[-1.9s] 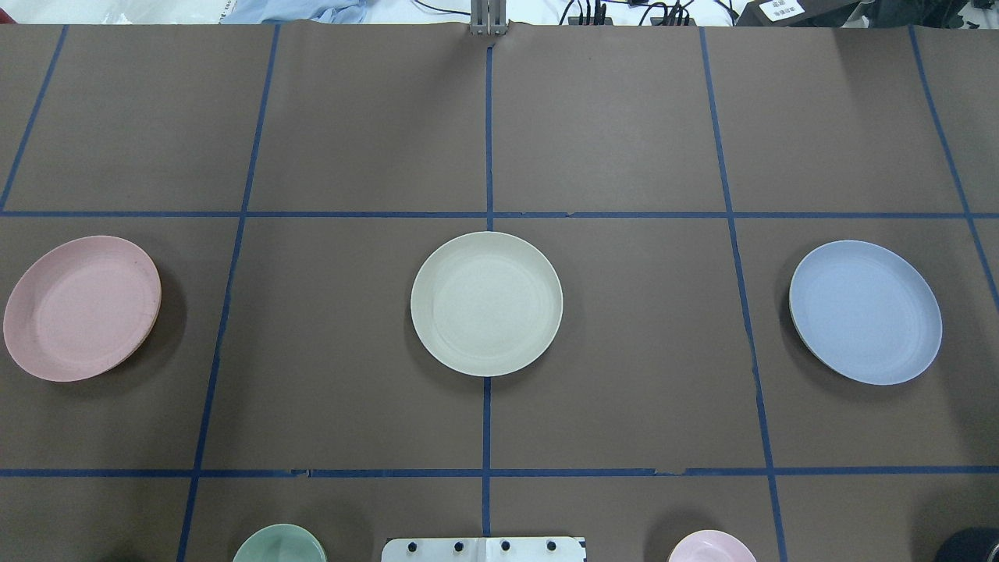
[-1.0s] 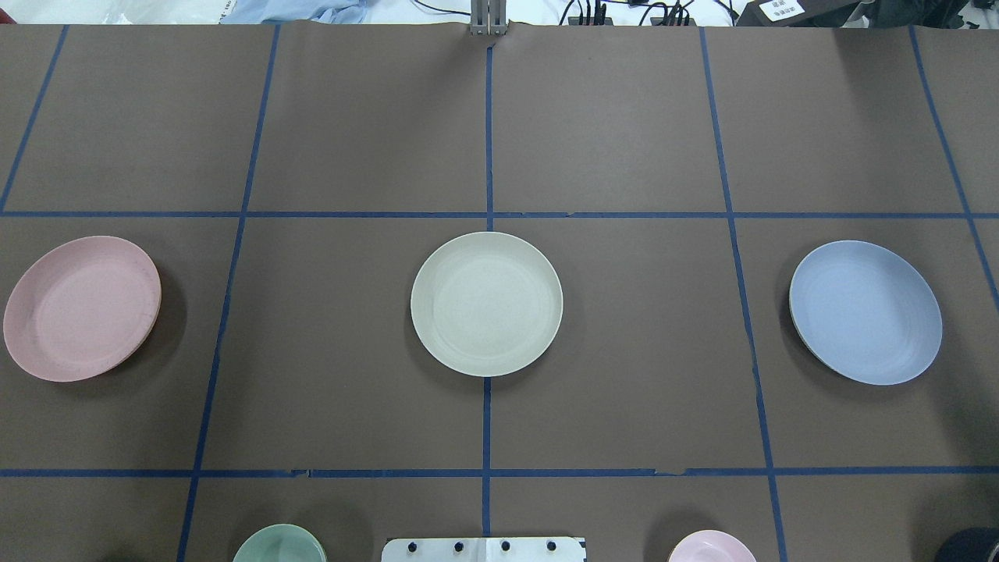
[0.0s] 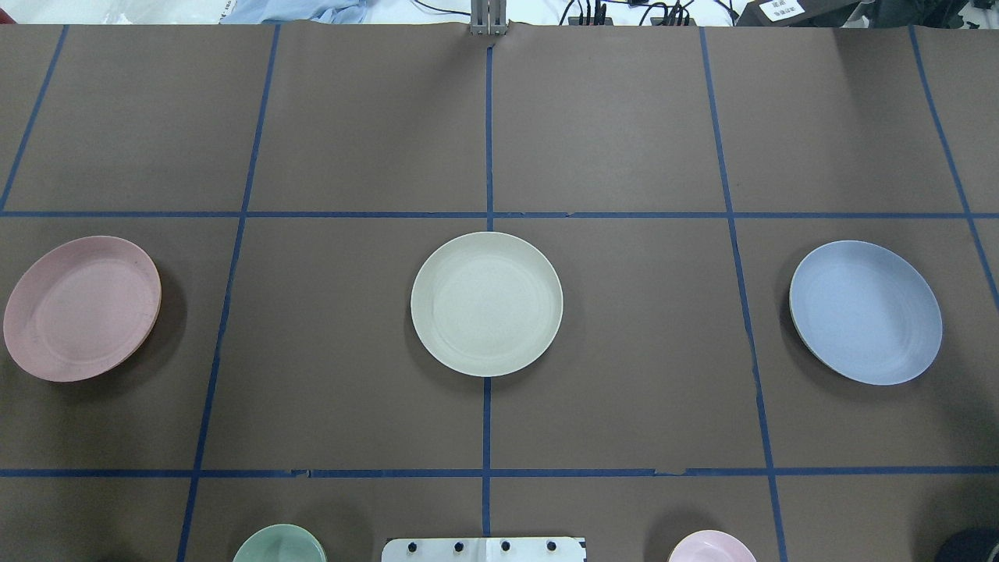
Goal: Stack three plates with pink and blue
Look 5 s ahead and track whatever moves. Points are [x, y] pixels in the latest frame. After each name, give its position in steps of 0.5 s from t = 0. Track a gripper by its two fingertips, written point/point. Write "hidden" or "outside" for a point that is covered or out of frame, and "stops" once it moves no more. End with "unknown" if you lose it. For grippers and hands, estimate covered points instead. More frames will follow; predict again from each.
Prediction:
pink plate: [83, 308] [83, 308] [83, 308] [83, 308] [90, 324] [118, 314] [193, 258] [357, 232] [450, 264] [479, 287] [490, 303]
robot's left gripper: outside outside outside/[17, 298] outside/[25, 311] [20, 309]/[24, 310] [43, 302]/[45, 303] [109, 237]/[111, 237] [277, 219]/[280, 219] [384, 265]/[387, 264] [409, 289]/[412, 289] [405, 292]/[423, 290]

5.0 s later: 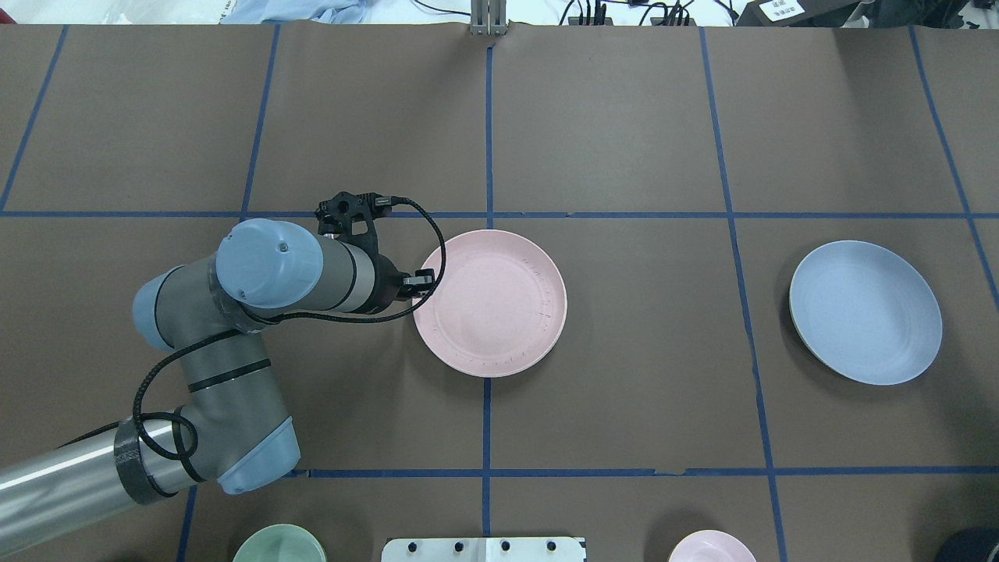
blue plate: [866, 312] [866, 312] [866, 312] [866, 312] [866, 312] [868, 318] [828, 293] [741, 230] [654, 167] [579, 200] [507, 270]
robot's left gripper: [408, 292]/[421, 290] [331, 245]/[391, 248] [142, 152]/[205, 179] [7, 123]/[73, 160] [0, 124]/[66, 161] [3, 124]/[68, 161] [4, 123]/[70, 160] [4, 123]/[69, 160] outside outside outside
robot's right gripper: outside outside [951, 271]/outside [931, 312]/[985, 307] [931, 320]/[962, 318] [917, 318]/[941, 316] [916, 313]/[921, 313] [854, 256]/[857, 257] [752, 172]/[755, 173] [617, 207]/[620, 208] [570, 284]/[573, 285]

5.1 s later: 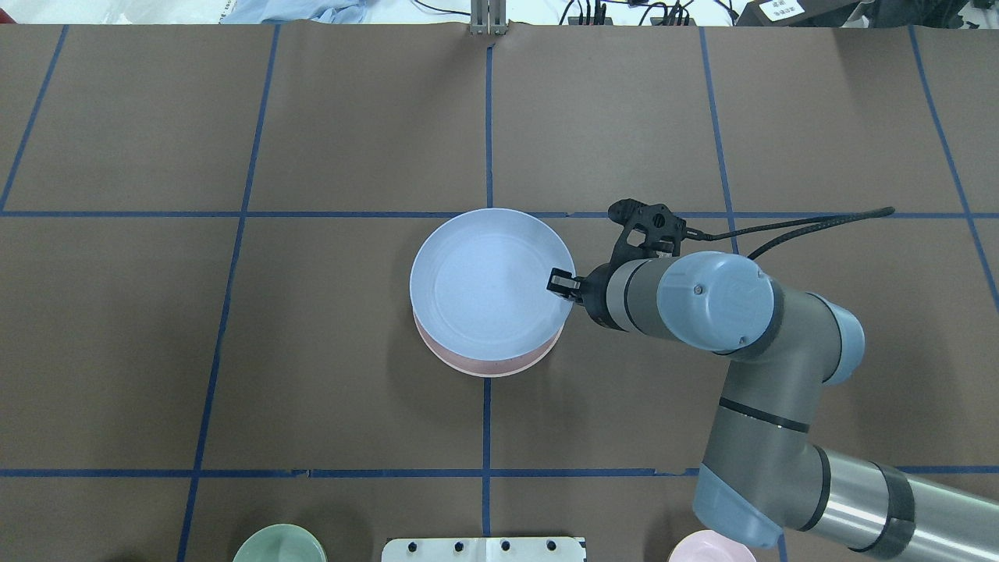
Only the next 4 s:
robot's right gripper: [567, 293]/[570, 294] [560, 311]/[562, 312] [544, 289]/[581, 298] [615, 190]/[678, 195] [840, 131]/[905, 113] outside outside outside outside

